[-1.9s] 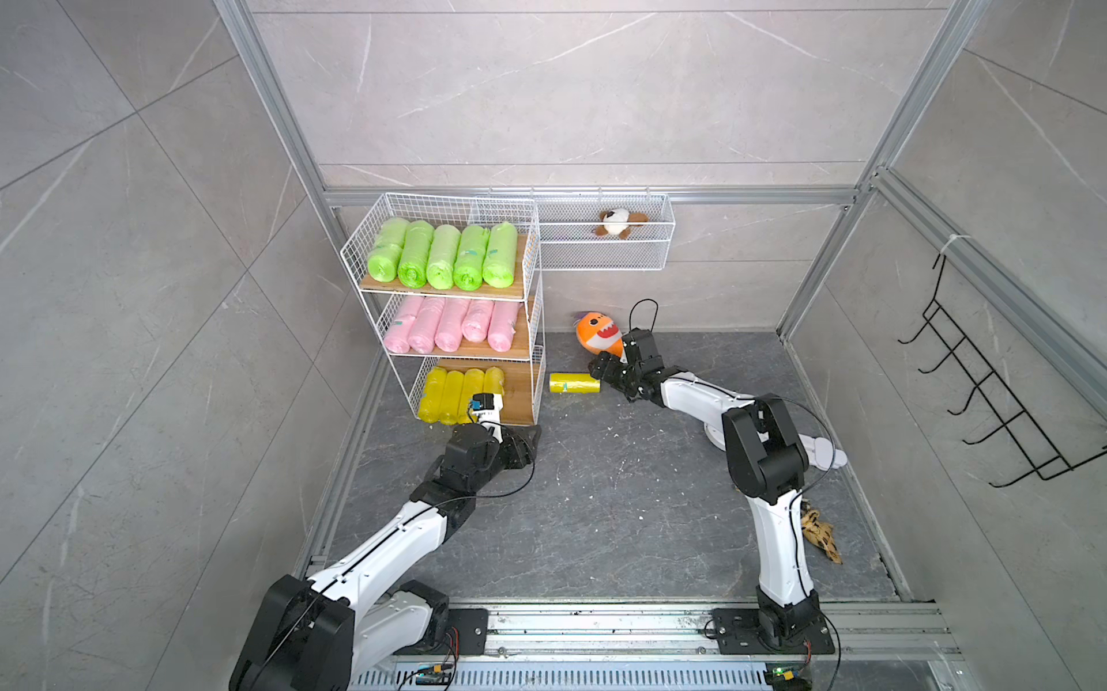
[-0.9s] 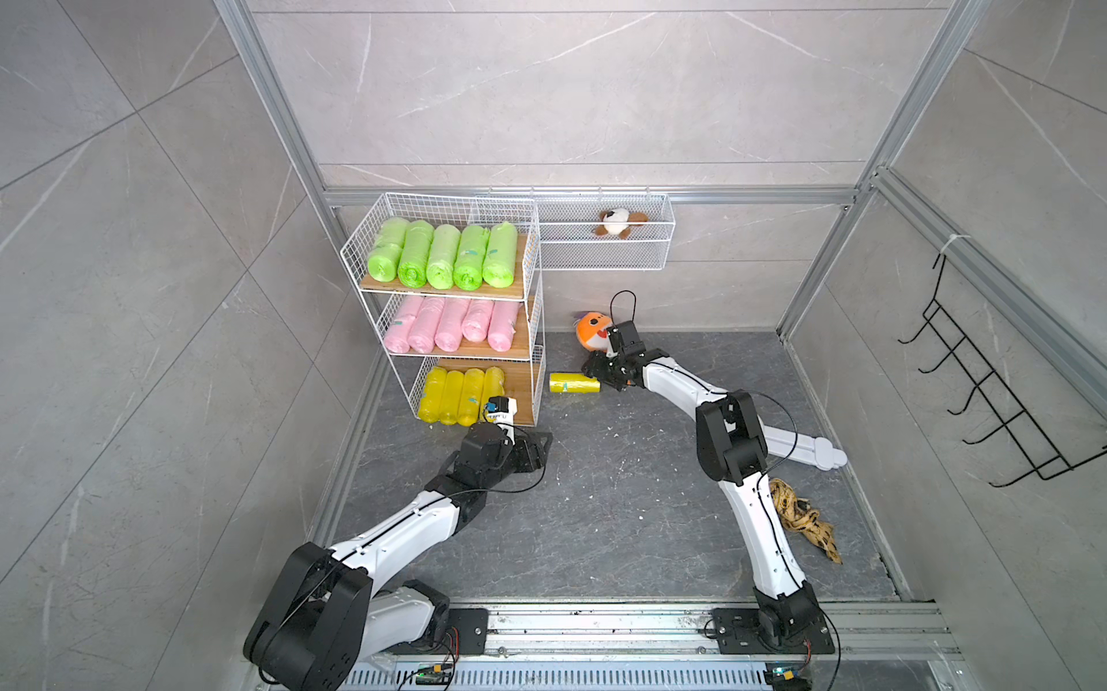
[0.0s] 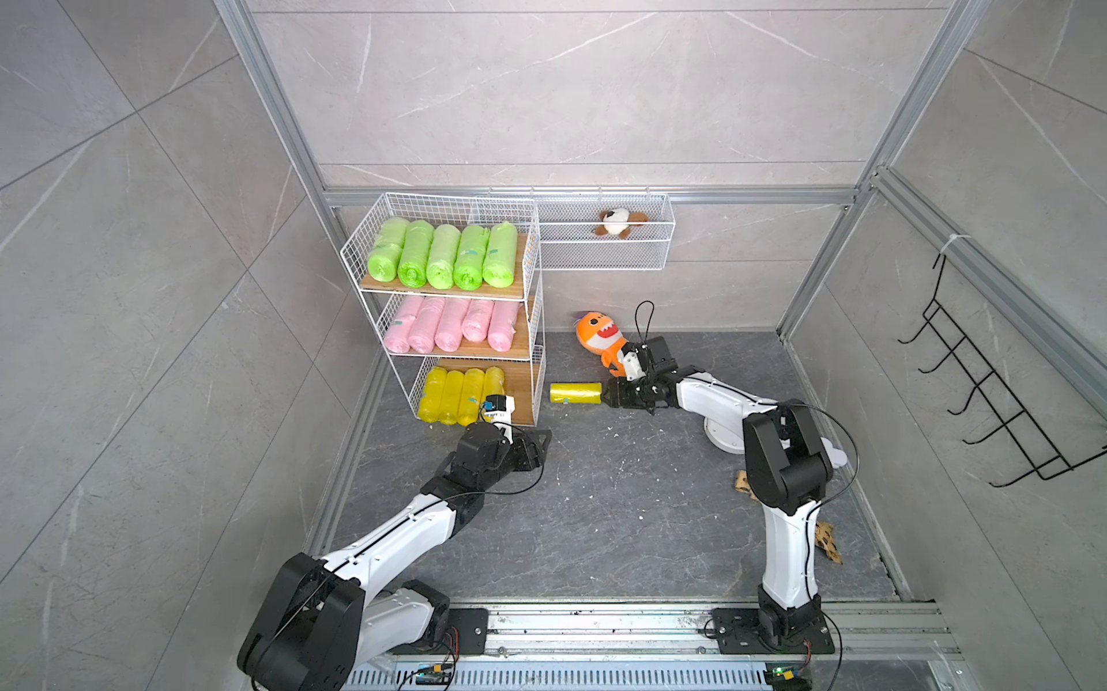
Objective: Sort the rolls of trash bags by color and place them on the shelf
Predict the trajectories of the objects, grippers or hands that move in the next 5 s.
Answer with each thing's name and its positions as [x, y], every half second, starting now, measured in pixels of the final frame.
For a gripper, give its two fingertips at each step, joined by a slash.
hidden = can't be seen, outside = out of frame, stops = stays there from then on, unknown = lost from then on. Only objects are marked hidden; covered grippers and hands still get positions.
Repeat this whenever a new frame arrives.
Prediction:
yellow trash bag roll: [576, 394] [575, 390] [574, 389] [572, 392] [580, 408] [586, 442] [579, 470] [578, 476] [578, 473] [535, 458] [501, 432]
robot's left gripper: [526, 436]/[551, 435] [524, 438]/[549, 436] [523, 438]/[548, 437] [521, 438]/[547, 436] [523, 437]/[550, 436] [545, 444]/[571, 444] [546, 455]/[571, 457] [557, 467]/[573, 471] [562, 467]/[570, 470] [519, 458]/[530, 457] [479, 436]/[492, 431]
robot's right gripper: [601, 397]/[619, 398] [592, 383]/[618, 364] [587, 400]/[602, 372] [583, 407]/[588, 389] [602, 423]/[607, 411] [602, 463]/[607, 447] [593, 488]/[597, 470] [594, 496]/[596, 477] [594, 494]/[601, 461] [597, 483]/[617, 441] [600, 477]/[624, 438]

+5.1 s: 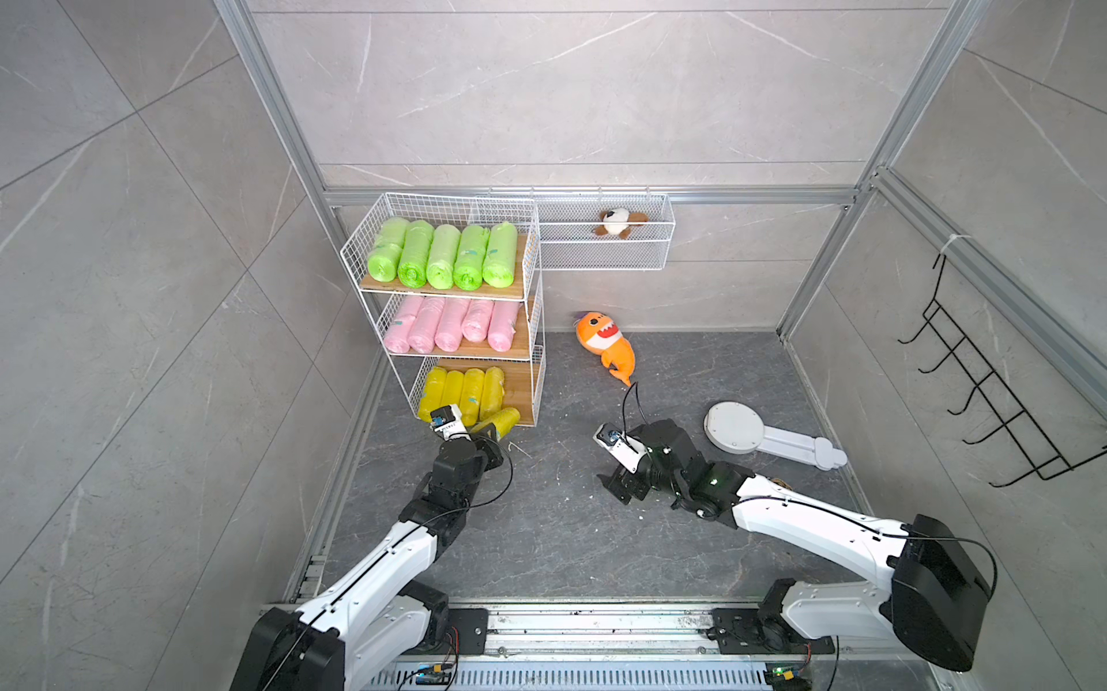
yellow trash bag roll: [495, 427] [502, 406] [511, 399] [514, 400] [517, 401] [519, 401] stops
robot's left gripper: [479, 432]/[491, 427] [488, 410]/[501, 405] [500, 398]/[513, 395] [504, 398]/[517, 395] [506, 402]/[524, 398] [504, 404]/[527, 399] [517, 423]/[527, 421] [521, 413]/[527, 412] [511, 423]/[526, 419] [463, 424]/[492, 416] [411, 442]/[455, 424]
robot's right gripper: [599, 476]/[624, 438] [598, 475]/[624, 438] [599, 474]/[625, 438] [601, 475]/[627, 440] [601, 476]/[627, 440] [601, 476]/[627, 441] [601, 478]/[628, 444] [602, 480]/[628, 446] [608, 468]/[640, 437] [654, 423]/[699, 403] [708, 423]/[759, 417]

